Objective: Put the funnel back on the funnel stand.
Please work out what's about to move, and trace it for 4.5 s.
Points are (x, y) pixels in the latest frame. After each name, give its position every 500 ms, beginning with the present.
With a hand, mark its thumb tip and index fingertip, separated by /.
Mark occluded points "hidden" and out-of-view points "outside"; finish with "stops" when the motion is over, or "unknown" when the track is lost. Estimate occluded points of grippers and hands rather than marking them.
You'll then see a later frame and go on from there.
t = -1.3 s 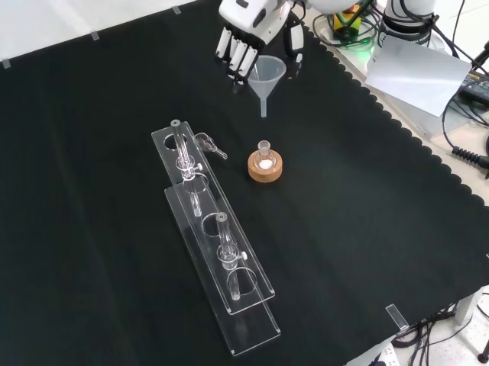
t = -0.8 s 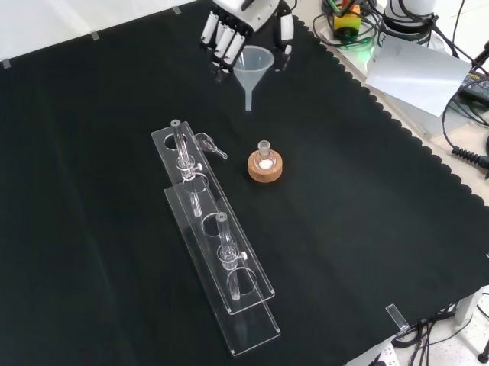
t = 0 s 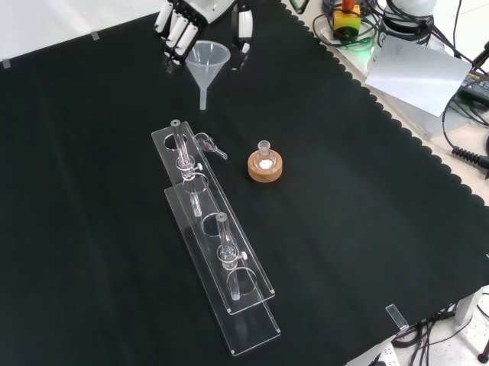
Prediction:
translucent plastic funnel: (206, 65) (191, 82) (183, 93) (179, 100) (176, 109) (176, 117) (174, 125) (173, 132) stops
white five-fingered robot hand: (233, 67)/(173, 69) (218, 85)/(157, 88) (210, 96)/(148, 100) (206, 103)/(145, 108) (203, 112)/(144, 118) (202, 118)/(143, 126) (213, 110)/(144, 117) (226, 100)/(145, 103) (247, 55)/(172, 47) (260, 28)/(189, 13)

